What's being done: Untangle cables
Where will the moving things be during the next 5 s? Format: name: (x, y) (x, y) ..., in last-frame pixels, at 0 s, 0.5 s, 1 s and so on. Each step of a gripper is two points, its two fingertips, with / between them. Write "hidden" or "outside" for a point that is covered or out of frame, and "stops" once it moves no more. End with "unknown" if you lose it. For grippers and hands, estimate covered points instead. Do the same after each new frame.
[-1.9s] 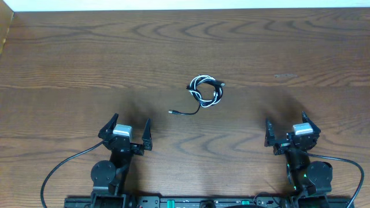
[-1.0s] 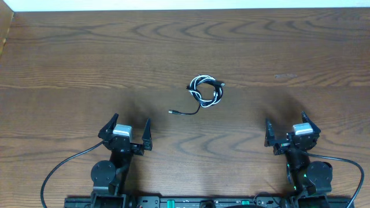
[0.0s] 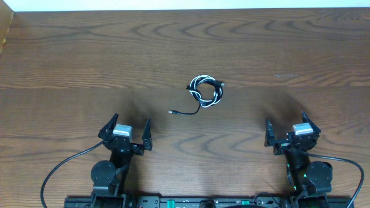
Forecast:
robot's left gripper: (118, 115)/(148, 120) (118, 115)/(148, 120) (118, 115)/(148, 120) (118, 115)/(148, 120) (118, 115)/(148, 120) (118, 114)/(148, 120) (131, 104)/(159, 114) (155, 91)/(179, 106) (170, 95)/(190, 110) (178, 92)/(198, 101) (182, 75)/(202, 84)
robot's right gripper: (267, 119)/(300, 113) (267, 119)/(300, 113) (267, 119)/(300, 113) (267, 119)/(300, 113) (268, 119)/(300, 113) (265, 120)/(297, 113) (256, 125)/(284, 114) (260, 127)/(288, 113) (255, 106)/(282, 94) (243, 101)/(265, 87) (244, 94)/(268, 82)

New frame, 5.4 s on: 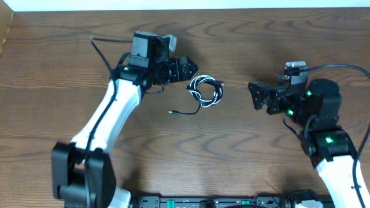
black cable: (203, 94) (203, 94) (203, 94) (202, 94) (203, 91) (203, 88) (223, 77) (219, 88) (218, 96) (218, 93) (216, 92)
white cable: (206, 91) (206, 91) (206, 91) (206, 91) (207, 88) (208, 84) (226, 77) (217, 89) (213, 98) (213, 94) (212, 93)
robot's left gripper: (176, 73)/(195, 68) (178, 90)/(189, 78) (191, 97)/(199, 86) (191, 94)/(195, 88) (187, 93)/(191, 88) (196, 80)/(197, 79) (214, 71)/(215, 71) (212, 88)/(213, 88) (217, 85)/(218, 85) (212, 77)/(213, 77) (210, 76)/(210, 75)
robot's right gripper: (250, 84)/(276, 81) (248, 86)/(273, 86) (247, 88)/(272, 89) (247, 91)/(272, 91) (247, 91)/(272, 92) (246, 91)/(268, 91) (242, 76)/(258, 76) (227, 87)/(239, 88) (230, 99)/(237, 101) (241, 83)/(254, 85) (220, 88)/(232, 81)

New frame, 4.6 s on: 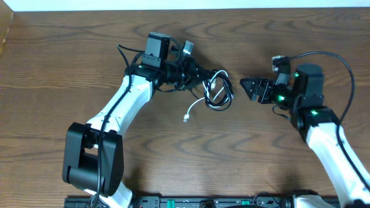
black cable: (217, 92) (215, 92) (215, 94) (216, 95) (216, 97) (219, 99) (221, 99) (223, 98) (226, 96) (227, 95) (235, 95)
white cable: (212, 93) (212, 94) (212, 94) (212, 93) (215, 94) (219, 94) (222, 94) (225, 95) (228, 95) (229, 94) (236, 95)
robot's left gripper: (210, 76)/(211, 76) (210, 76)/(211, 75) (212, 77)/(213, 77) (212, 77)/(212, 76) (206, 84)/(214, 75) (197, 89)/(210, 84) (204, 96)/(218, 95) (207, 92)/(216, 92) (209, 95)/(221, 96) (208, 96)/(220, 96) (215, 94)/(225, 95)
robot's right gripper: (240, 81)/(254, 80) (216, 89)/(227, 82) (210, 90)/(214, 85) (208, 91)/(208, 91) (215, 87)/(215, 87) (224, 91)/(224, 91) (227, 91)/(227, 91) (227, 91)/(227, 91) (231, 90)/(231, 90) (240, 95)/(241, 95) (244, 97)/(248, 99)

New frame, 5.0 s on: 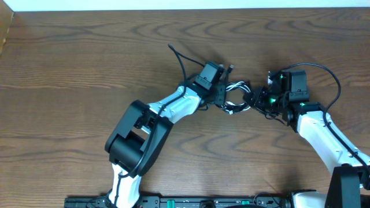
black cable: (235, 95) (238, 94) (232, 99) (225, 90) (222, 81) (232, 80) (238, 99) (239, 112) (241, 109) (245, 103) (242, 88)
white cable: (236, 95) (238, 94) (235, 99) (221, 94) (224, 88) (240, 81) (244, 92) (243, 101) (250, 99) (248, 102) (237, 91)
robot's left gripper: (215, 94)/(225, 95) (221, 94)/(222, 94) (221, 99)/(222, 99) (222, 87)/(223, 86) (227, 72)/(227, 71) (224, 81)/(224, 80) (202, 106)/(203, 106) (212, 86)/(227, 91) (241, 112)/(242, 112) (231, 106)/(231, 106) (231, 99)/(232, 99)
robot's right gripper: (244, 97)/(248, 99) (247, 99)/(251, 101) (246, 91)/(251, 94) (237, 79)/(244, 84) (219, 76)/(225, 80) (248, 67)/(248, 67) (290, 96)/(290, 96) (251, 93)/(251, 93) (252, 90)/(252, 90) (311, 80)/(312, 82) (295, 76)/(306, 85)

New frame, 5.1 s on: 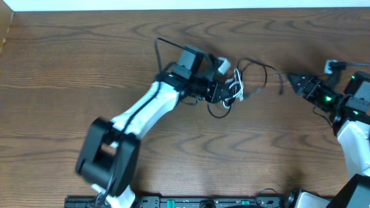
black cable: (241, 84) (219, 72) (217, 75) (214, 78) (219, 81) (216, 79) (218, 79) (222, 80) (220, 80) (209, 78) (200, 75)
white cable: (235, 88) (211, 76) (211, 79) (211, 82) (213, 84) (211, 81) (214, 83) (220, 82) (220, 81) (210, 79) (195, 84)
robot's left gripper: (232, 93)/(233, 93) (208, 79)/(209, 79) (208, 81)/(209, 80) (213, 84)/(214, 84) (211, 87)/(212, 87) (210, 85)/(211, 84) (216, 87)/(217, 87) (221, 87)/(222, 87) (226, 90)/(227, 90) (200, 75)/(200, 75) (185, 73)/(186, 73)
robot's right gripper: (286, 74)/(296, 80) (238, 78)/(245, 78) (217, 81)/(226, 82) (223, 78)/(231, 79) (282, 93)/(290, 98) (244, 78)/(252, 80) (220, 83)/(226, 86) (221, 82)/(226, 85) (221, 84)/(223, 85) (255, 100)/(255, 100) (284, 105)/(287, 107)

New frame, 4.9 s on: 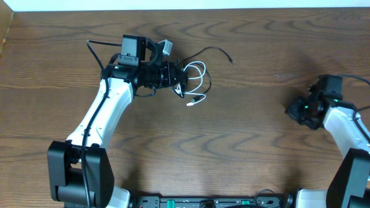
black cable: (199, 73) (202, 80) (210, 89) (216, 94) stops
white cable: (193, 83) (203, 88) (216, 103) (219, 107) (220, 106) (220, 106) (220, 107) (218, 106) (215, 104) stops
robot's left gripper: (184, 76)/(185, 75) (192, 58)/(192, 57) (211, 91)/(211, 90) (189, 80)/(212, 78) (195, 88)/(209, 94) (202, 96)/(207, 95) (198, 108)/(203, 107) (202, 105)/(203, 105) (206, 74)/(207, 74) (202, 76)/(210, 76) (202, 87)/(219, 90)
robot's right gripper: (291, 111)/(291, 111) (259, 79)/(267, 81) (268, 91)/(279, 98) (270, 92)/(282, 99) (270, 92)/(282, 99) (269, 93)/(282, 101) (269, 94)/(282, 102) (262, 93)/(273, 98) (241, 84)/(251, 84) (235, 84)/(247, 87) (237, 85)/(250, 89)

